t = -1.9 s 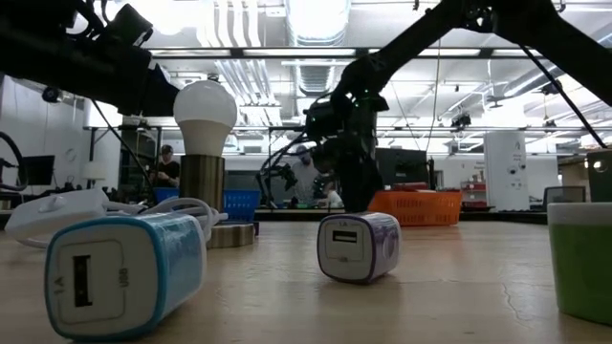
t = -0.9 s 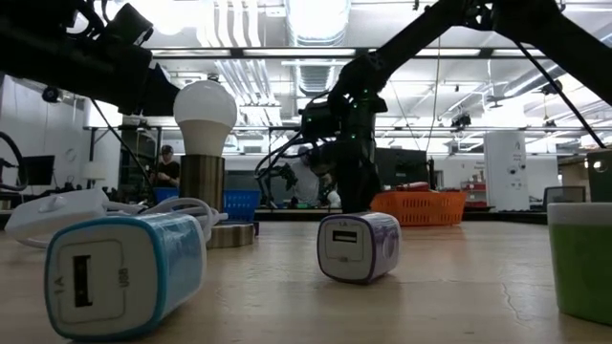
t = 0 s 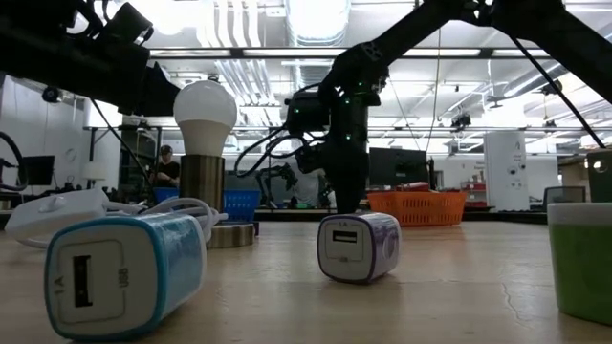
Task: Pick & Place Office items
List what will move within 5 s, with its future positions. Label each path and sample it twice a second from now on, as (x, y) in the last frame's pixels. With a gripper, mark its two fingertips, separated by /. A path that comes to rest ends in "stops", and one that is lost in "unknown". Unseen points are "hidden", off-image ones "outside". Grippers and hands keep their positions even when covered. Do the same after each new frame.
small teal office item: hidden hidden hidden (307, 180) (282, 174) (256, 169) (238, 161) (233, 152) (229, 144) hidden hidden
robot's left gripper: (204, 110)/(207, 109) (204, 110)/(207, 109) (201, 112)/(205, 113) (199, 116)/(203, 118) (196, 116)/(201, 119) (189, 109)/(194, 111) (177, 106)/(182, 108) (179, 109)/(183, 109) (180, 109)/(184, 108) (180, 96)/(184, 95) (181, 90)/(190, 81)
robot's right gripper: (346, 231)/(348, 231) (346, 234)/(346, 232) (335, 218)/(335, 217) (304, 176)/(303, 175) (260, 136)/(259, 139) (239, 156)/(238, 161) (239, 162)/(238, 167) (235, 155)/(233, 161) (227, 135)/(224, 140) (211, 117)/(210, 118) (213, 126)/(214, 120)

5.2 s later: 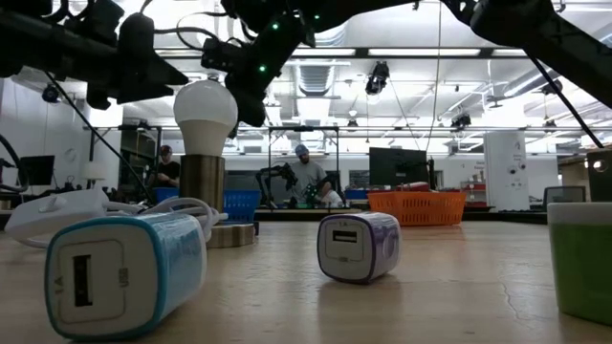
robot's left gripper: (174, 90)/(187, 81) (169, 111)/(181, 98) (171, 100)/(180, 84) (178, 105)/(185, 93) (196, 106)/(204, 96) (207, 99)/(215, 90) (211, 97)/(213, 95) (211, 98)/(213, 96) (213, 98)/(215, 96) (208, 107)/(210, 106) (202, 135)/(204, 134)
robot's right gripper: (220, 127)/(221, 120) (210, 116)/(212, 108) (216, 134)/(218, 123) (218, 112)/(220, 101) (214, 111)/(216, 100) (217, 115)/(220, 104) (220, 116)/(222, 105) (219, 116)/(222, 105) (221, 122)/(226, 100) (249, 147)/(253, 119) (280, 117)/(284, 103)

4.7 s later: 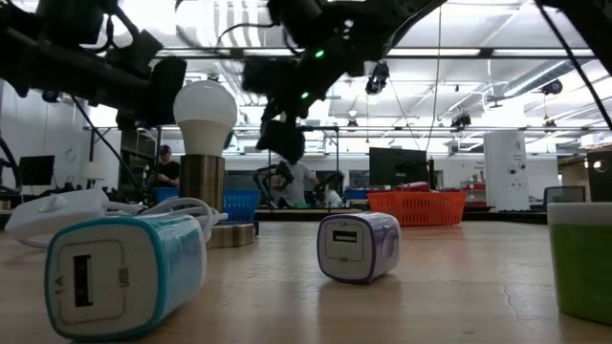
small dark blue office item: (246, 228) (246, 228) (246, 228) (246, 228) (246, 228) (246, 228) (246, 228) (253, 228) (294, 226) (303, 225) (312, 224)
robot's left gripper: (204, 117)/(206, 116) (204, 146)/(205, 145) (197, 166)/(198, 165) (190, 175)/(191, 174) (188, 174)/(195, 171) (198, 154)/(207, 151) (203, 141)/(211, 138) (204, 139)/(212, 135) (210, 131)/(217, 126) (230, 116)/(234, 109) (281, 140)/(275, 143)
robot's right gripper: (259, 146)/(264, 121) (313, 84)/(311, 81) (365, 67)/(354, 74) (351, 101)/(337, 107) (301, 154)/(292, 156) (252, 183)/(252, 183) (240, 214)/(240, 214) (256, 229)/(256, 229) (301, 231)/(301, 231) (337, 172)/(337, 172) (383, 146)/(382, 146)

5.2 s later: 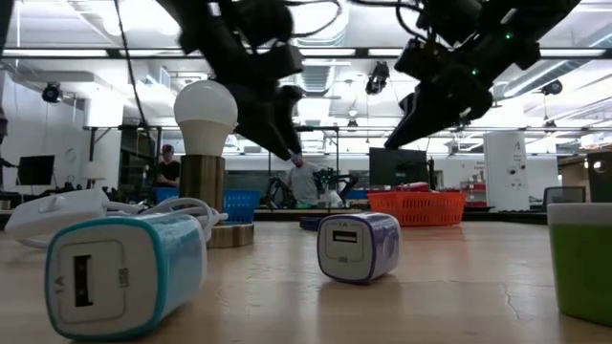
small dark blue office item: (314, 224) (314, 224) (314, 224) (314, 224) (314, 224) (313, 224) (313, 224) (313, 224) (319, 174) (290, 136) (247, 146)
robot's left gripper: (296, 153)/(286, 158) (314, 172)/(292, 183) (308, 202)/(284, 211) (324, 208)/(300, 216) (325, 213)/(300, 220) (327, 226)/(303, 232) (317, 229)/(305, 231) (320, 223)/(310, 227) (337, 173)/(331, 176) (296, 124)/(294, 126) (249, 149)/(248, 150)
robot's right gripper: (388, 148)/(386, 148) (406, 165)/(398, 165) (426, 140)/(417, 141) (444, 135)/(435, 138) (445, 136)/(435, 138) (446, 134)/(435, 138) (447, 132)/(435, 137) (445, 130)/(435, 135) (442, 124)/(432, 130) (437, 119)/(426, 125) (436, 117)/(425, 124)

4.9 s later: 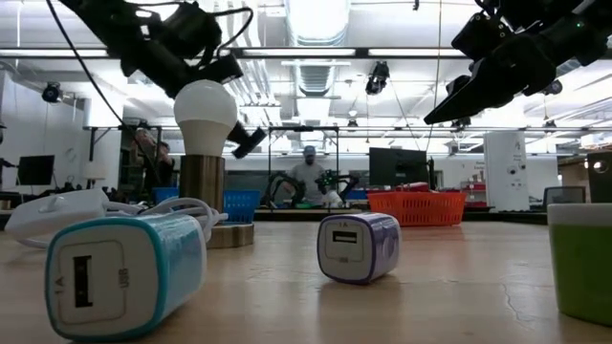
small dark blue office item: (249, 142) (239, 160) hidden hidden hidden hidden hidden hidden hidden hidden hidden
robot's left gripper: (253, 142)/(252, 144) (238, 162)/(238, 164) (220, 188)/(219, 190) (214, 199)/(213, 201) (223, 190)/(221, 193) (238, 146)/(238, 148) (239, 123)/(242, 122) (233, 124)/(238, 123) stops
robot's right gripper: (436, 117)/(425, 124) (436, 117)/(425, 124) (439, 124)/(428, 129) (440, 125)/(428, 131) (441, 129)/(430, 134) (450, 142)/(431, 149) (469, 111)/(418, 130) (467, 143)/(388, 166) (406, 149)/(331, 166) (395, 226)/(319, 227) (384, 259)/(332, 255)

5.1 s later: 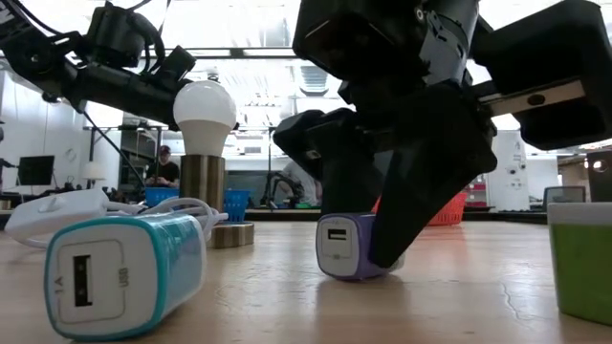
purple and white USB charger: (359, 247) (347, 199) (355, 89) (379, 114) (396, 146) (419, 169) (425, 177) (430, 186) (432, 191) (419, 186) (417, 195)
robot's right gripper: (374, 258)/(338, 255) (352, 216)/(324, 212) (352, 80)/(339, 84) (369, 114)/(368, 114) (387, 149)/(390, 148) (412, 171)/(416, 169) (423, 181)/(428, 179) (429, 191)/(434, 190) (427, 193)/(432, 192) (420, 189)/(430, 187) (406, 167)/(405, 168)

